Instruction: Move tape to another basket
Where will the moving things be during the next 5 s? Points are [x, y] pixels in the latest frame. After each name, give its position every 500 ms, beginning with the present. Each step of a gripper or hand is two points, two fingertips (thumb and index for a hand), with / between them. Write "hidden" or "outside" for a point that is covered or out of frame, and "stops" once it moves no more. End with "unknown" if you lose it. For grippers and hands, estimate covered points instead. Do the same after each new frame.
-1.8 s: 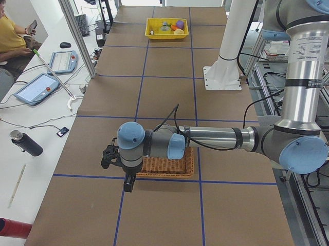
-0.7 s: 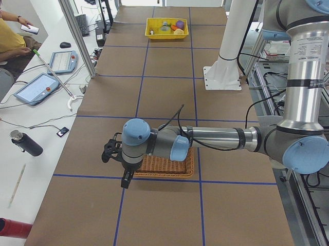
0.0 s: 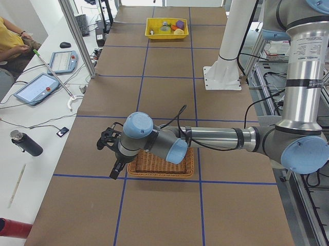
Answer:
yellow tape roll: [164, 30] [164, 30] [164, 30] [164, 30] [164, 30] [164, 30] [164, 29] [163, 28] [156, 25] [150, 24] [148, 29]
hand on the left: [26, 45]/[30, 47] [27, 42]/[30, 44] [27, 39]/[31, 42] [30, 42]/[34, 45] [32, 45]/[36, 48] [33, 48]/[38, 51] [33, 50]/[36, 53] stops
hand on the right: [29, 37]/[32, 39] [29, 37]/[32, 39] [29, 37]/[33, 40] [32, 40]/[36, 42] [35, 42]/[39, 44] [37, 45]/[41, 46] [38, 46]/[41, 47] [38, 46]/[41, 48] [38, 45]/[41, 47] stops
robot's left gripper: [114, 175]/[124, 157] [113, 176]/[124, 159] [113, 175]/[125, 159] [114, 176]/[126, 160] [114, 176]/[126, 160] [114, 176]/[126, 160] [115, 176]/[126, 160] [115, 177]/[126, 160] [113, 174]/[125, 158] [114, 158]/[124, 142] [113, 135]/[121, 120]
robot's right gripper: [154, 3]/outside [156, 14]/[154, 9] [160, 22]/[156, 18] [162, 25]/[157, 21] [164, 29]/[159, 25] [164, 30]/[160, 27] [163, 30]/[162, 29] [161, 27]/[159, 26] [156, 20]/[155, 19] [149, 22]/[148, 21] [149, 30]/[149, 29]

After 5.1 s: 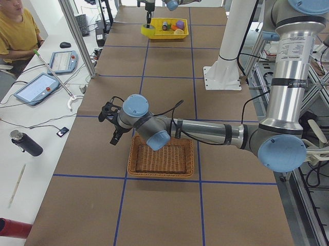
yellow tape roll: [148, 30] [150, 35] [152, 40] [153, 44] [153, 45] hidden hidden hidden hidden hidden hidden
robot's left gripper: [113, 132]/[120, 117] [114, 110]/[121, 97] [123, 93]/[128, 80] [131, 83]/[135, 70] [135, 80]/[138, 67] [145, 69]/[150, 57] [156, 60]/[161, 48] [158, 55]/[162, 42] stops
robot's right gripper: [149, 31]/[149, 30] [151, 37]/[151, 36] [153, 39]/[153, 38] [153, 41]/[153, 40] [154, 42]/[154, 41] [154, 43]/[154, 42] [154, 44]/[154, 44] [156, 45]/[156, 45] [157, 45]/[157, 45] [159, 46]/[159, 45] [160, 46]/[160, 46]

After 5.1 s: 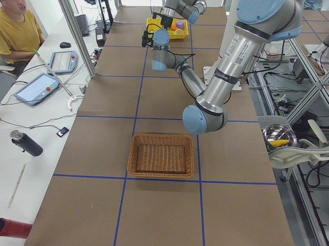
yellow tape roll: hidden hidden [162, 49] [162, 49] [162, 49] [161, 50] [157, 54] [154, 65] [152, 79] [151, 95] [159, 118]
hand on the left: [33, 52]/[36, 55] [33, 52]/[36, 55] [33, 52]/[36, 55] [33, 52]/[36, 55] [33, 52]/[36, 55] [33, 50]/[36, 53] [29, 27]/[34, 27] [29, 29]/[34, 29] [32, 42]/[36, 43] [33, 52]/[36, 55] [33, 52]/[36, 55]
robot's left gripper: [158, 52]/[160, 43] [157, 54]/[159, 45] [157, 53]/[159, 45] [158, 52]/[159, 44] [157, 53]/[158, 45] [156, 55]/[158, 47] [152, 60]/[153, 52] [145, 69]/[147, 60] [143, 82]/[145, 73] [139, 101]/[142, 91] [145, 124]/[148, 114]
robot's right gripper: [160, 46]/[160, 46] [160, 46]/[160, 46] [160, 46]/[160, 46] [160, 45]/[159, 45] [160, 38]/[159, 38] [157, 35]/[156, 34] [151, 35]/[151, 33] [147, 32]/[147, 27] [147, 28]/[146, 22] [150, 22]/[148, 16] [152, 17]/[150, 11]

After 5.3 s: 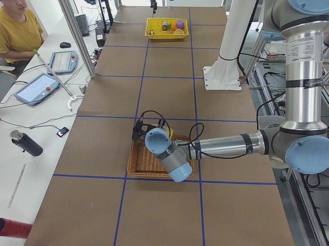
yellow tape roll: [164, 134] [161, 145] [159, 146] [158, 145] [163, 141] [163, 140] [163, 140] [163, 140] [163, 140] hidden hidden
hand on the left: [33, 52]/[36, 55] [33, 52]/[36, 55] [33, 52]/[36, 55] [33, 52]/[36, 55] [33, 52]/[36, 55] [33, 52]/[36, 55] [34, 48]/[38, 50] [34, 42]/[39, 44] [31, 31]/[35, 36] [27, 33]/[30, 37] outside
hand on the right: outside outside outside outside outside outside outside [39, 36]/[43, 38] [48, 2]/[52, 2] [44, 2]/[49, 4] [44, 3]/[49, 5]
robot's left gripper: [155, 137]/[159, 127] [155, 152]/[158, 142] [150, 154]/[154, 145] [150, 151]/[154, 141] [150, 150]/[155, 138] [145, 147]/[152, 132] [133, 146]/[141, 130] [113, 160]/[123, 144] [103, 178]/[116, 162] [117, 189]/[127, 172] [133, 190]/[139, 170]
robot's right gripper: [154, 13]/[152, 8] [155, 13]/[153, 7] [155, 12]/[153, 7] [155, 13]/[153, 7] [156, 13]/[153, 7] [156, 12]/[154, 7] [156, 12]/[153, 7] [155, 11]/[153, 5] [155, 8]/[154, 3] [157, 6]/[156, 1] [163, 2]/outside

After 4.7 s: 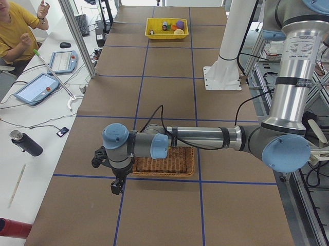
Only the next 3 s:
hand on the left: [26, 34]/[29, 37] outside outside outside [12, 33]/[7, 31] [13, 30]/[10, 31] [15, 28]/[13, 30]
hand on the right: [43, 2]/[48, 4] [45, 4]/[50, 5] [46, 7]/[50, 7] [39, 8]/[43, 9] [32, 10]/[36, 11] [31, 9]/[34, 12] [32, 8]/[32, 13]
robot's left gripper: [121, 192]/[130, 173] [139, 191]/[144, 170] [142, 193]/[147, 173] [141, 192]/[147, 172] [144, 195]/[151, 175] [147, 198]/[154, 178] [150, 200]/[157, 180]
robot's right gripper: [159, 5]/[158, 0] [164, 2]/outside stops

